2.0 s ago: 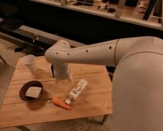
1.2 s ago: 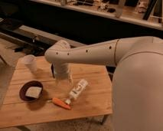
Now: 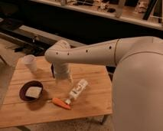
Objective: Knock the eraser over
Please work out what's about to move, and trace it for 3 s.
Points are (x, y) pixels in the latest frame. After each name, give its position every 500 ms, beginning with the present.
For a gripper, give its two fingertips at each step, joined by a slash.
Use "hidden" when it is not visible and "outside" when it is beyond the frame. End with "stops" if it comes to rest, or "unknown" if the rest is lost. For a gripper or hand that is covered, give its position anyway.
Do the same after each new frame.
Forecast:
black whiteboard eraser: (54, 70) (54, 70) (54, 70) (54, 70) (53, 70) (51, 70) (49, 71)
robot's right gripper: (57, 86)/(73, 84) (57, 86)/(73, 84) (57, 85)/(73, 83) (59, 77)/(74, 76) (57, 71)/(70, 69) (53, 69)/(67, 68) (55, 67)/(68, 68)

